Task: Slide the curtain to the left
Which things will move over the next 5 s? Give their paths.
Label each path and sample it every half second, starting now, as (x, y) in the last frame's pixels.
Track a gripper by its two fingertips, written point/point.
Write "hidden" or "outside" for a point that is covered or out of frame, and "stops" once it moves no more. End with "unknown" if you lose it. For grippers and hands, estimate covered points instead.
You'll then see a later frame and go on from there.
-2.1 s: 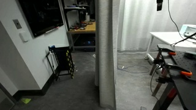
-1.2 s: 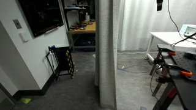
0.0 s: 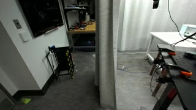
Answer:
black robot gripper: (155, 9)/(156, 8) (148, 1)/(149, 0) outside outside outside outside outside outside outside outside outside

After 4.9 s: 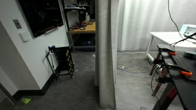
light grey curtain: (107, 49) (107, 49) (108, 49) (111, 50) (115, 50) (120, 51) (124, 51) (126, 51) (128, 51) (134, 51) (134, 51)

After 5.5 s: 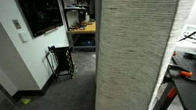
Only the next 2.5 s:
light grey curtain: (135, 51) (130, 51) (130, 51) (133, 51) stops

